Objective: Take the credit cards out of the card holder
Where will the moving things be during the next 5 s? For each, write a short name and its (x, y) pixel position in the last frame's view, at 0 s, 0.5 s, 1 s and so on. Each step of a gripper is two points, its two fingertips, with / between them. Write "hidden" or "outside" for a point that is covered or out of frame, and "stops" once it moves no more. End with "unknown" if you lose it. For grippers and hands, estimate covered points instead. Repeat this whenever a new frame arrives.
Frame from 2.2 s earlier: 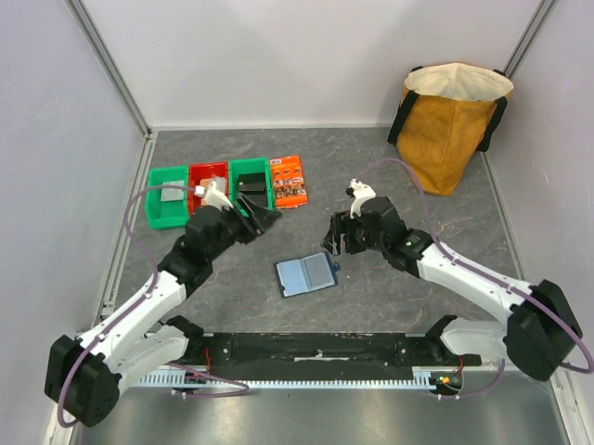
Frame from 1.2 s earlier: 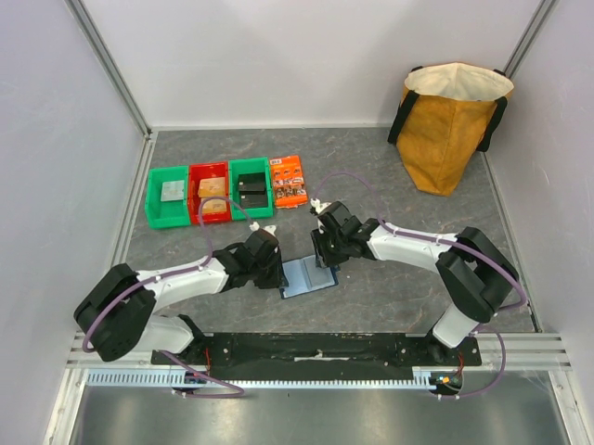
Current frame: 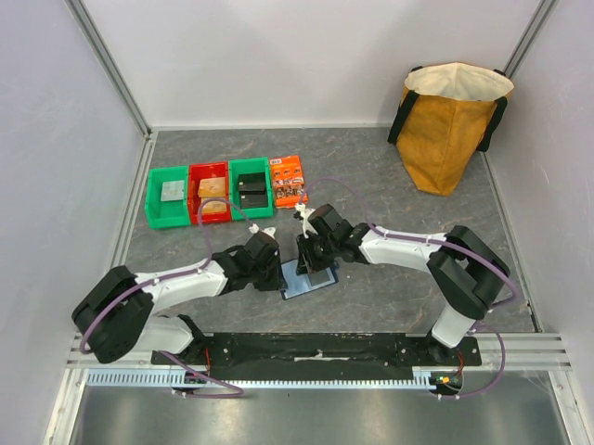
robot's left gripper: (285, 285)/(286, 285) (275, 271)/(280, 270) (280, 273)/(285, 272) (280, 277)/(283, 277) (282, 279)/(284, 279) (283, 279)/(285, 279) (283, 279)/(285, 279) stops
robot's right gripper: (298, 273)/(301, 271) (287, 273)/(298, 267) (302, 259)/(314, 254) (305, 263)/(317, 258) (305, 263)/(318, 257) (305, 264)/(314, 260) (301, 262)/(309, 259) (307, 261)/(317, 257) (307, 265)/(319, 259) (308, 265)/(316, 261) (306, 262)/(314, 258)

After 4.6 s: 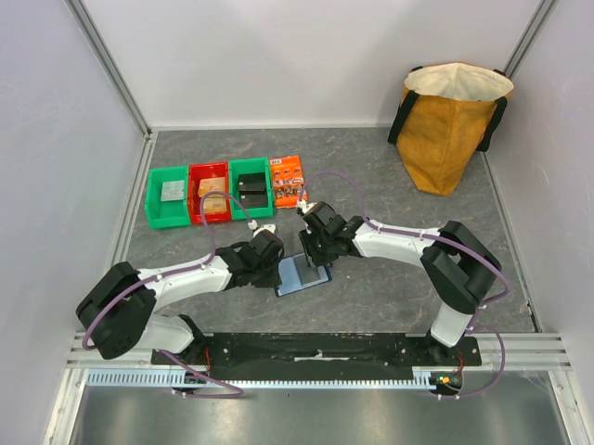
black credit card: (307, 269) (307, 269) (305, 268) (302, 264) (296, 272) stops
robot's right gripper: (308, 265)/(316, 262) (305, 262)/(314, 258) (305, 261)/(312, 258) (300, 263)/(305, 261) (294, 268)/(301, 264) (297, 262)/(307, 257) (307, 247)/(316, 243) (301, 261)/(305, 259) (299, 266)/(302, 266) stops

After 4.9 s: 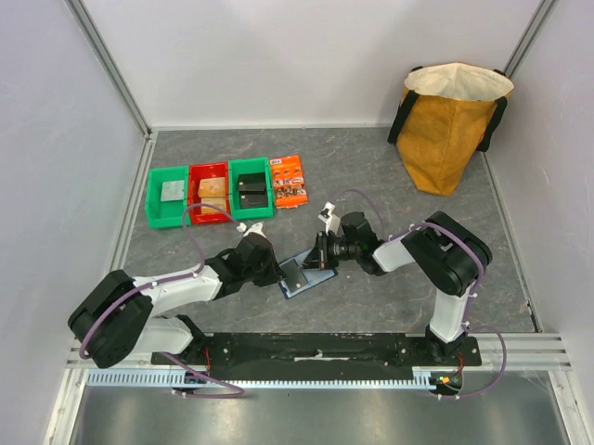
robot's right gripper: (299, 268)/(299, 268) (306, 267)/(306, 267) (305, 268)/(305, 268) (306, 267)/(306, 267) (308, 266)/(308, 266) (308, 268)/(308, 268) (310, 271)/(310, 271) (312, 275)/(313, 275) (316, 275)/(317, 275) (313, 275)/(313, 275) (311, 275)/(311, 275)

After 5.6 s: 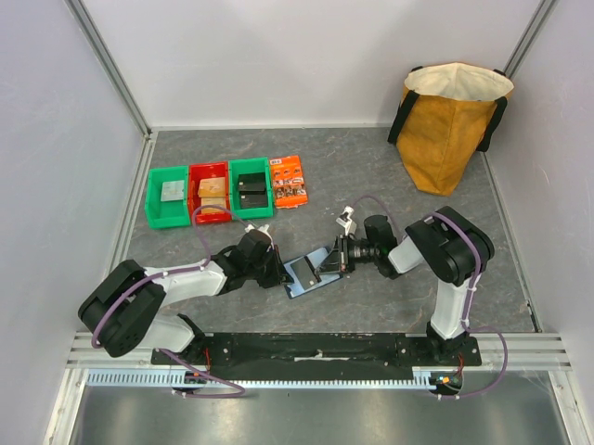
black credit card: (305, 273) (308, 272) (307, 272) (307, 273) (307, 273) (315, 260) (325, 243) (323, 236) (316, 234) (310, 235) (309, 260)
robot's left gripper: (292, 281)/(292, 281) (291, 281)/(291, 281) (298, 274)/(298, 274) (298, 277)/(298, 277) (298, 277)/(298, 277) (297, 279)/(297, 279) (287, 264)/(304, 260) (302, 245)/(315, 243) (314, 242)/(314, 242) (299, 247)/(299, 247) (292, 268)/(292, 268)
robot's right gripper: (316, 272)/(316, 272) (319, 271)/(319, 271) (318, 272)/(318, 272) (314, 265)/(315, 265) (312, 265)/(312, 265) (328, 257)/(328, 257) (337, 235)/(337, 235) (333, 227)/(333, 227) (331, 228)/(331, 228) (322, 222)/(334, 208) (321, 252)/(323, 229)

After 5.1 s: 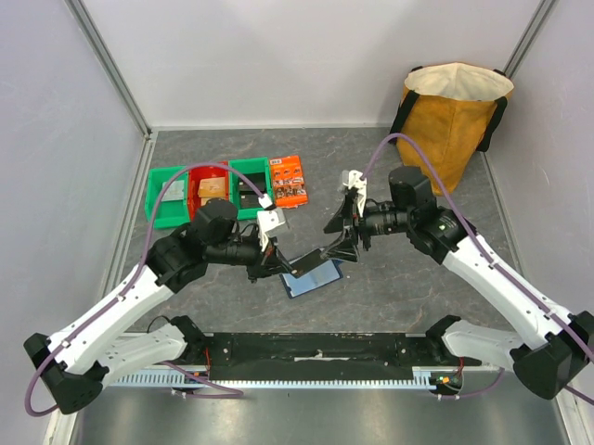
black credit card: (309, 262) (309, 270) (301, 249) (298, 230) (299, 223) (301, 222) (303, 221) (300, 224) (289, 222) (263, 208) (251, 189)
robot's left gripper: (292, 269)/(292, 269) (292, 274)/(292, 274) (274, 239)/(289, 258) (270, 235)/(286, 239) (278, 231)/(287, 232) (283, 229)/(288, 229) (283, 227)/(286, 227) (292, 229)/(293, 227) (289, 224)/(289, 224) (249, 209)/(249, 209) (245, 183)/(245, 183)
robot's right gripper: (321, 254)/(323, 232) (313, 261)/(313, 261) (309, 242)/(309, 242) (308, 226)/(308, 226) (310, 223)/(310, 223) (313, 222)/(313, 222) (316, 222)/(316, 222) (310, 224)/(310, 224) (310, 227)/(312, 227) (355, 209)/(372, 213) (370, 215)/(392, 219)

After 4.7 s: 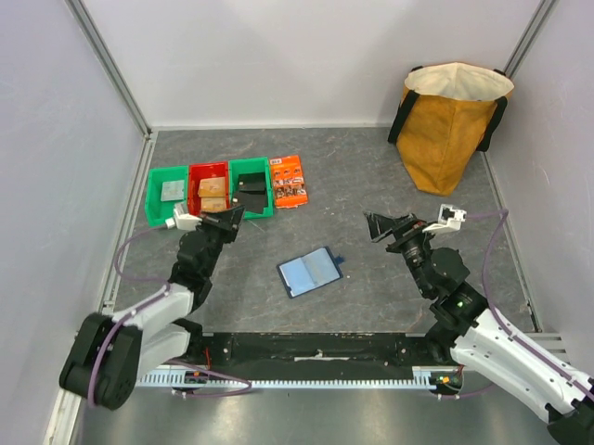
black credit card: (250, 201) (251, 182) (251, 178) (251, 182) stops
robot's left gripper: (244, 205)/(244, 205) (249, 179)/(249, 179) (244, 176)/(244, 176) (247, 173)/(247, 173) (245, 186)/(247, 174) (260, 203)/(271, 196) (289, 257)/(304, 258) (288, 271)/(298, 272) (288, 279)/(292, 279) stops
robot's right gripper: (366, 211)/(386, 216) (370, 217)/(393, 220) (368, 220)/(393, 221) (366, 223)/(391, 224) (363, 225)/(389, 225) (334, 237)/(358, 232) (312, 253)/(334, 247) (318, 263)/(331, 259) (320, 264)/(329, 261) (314, 266)/(323, 263) (294, 277)/(300, 273)

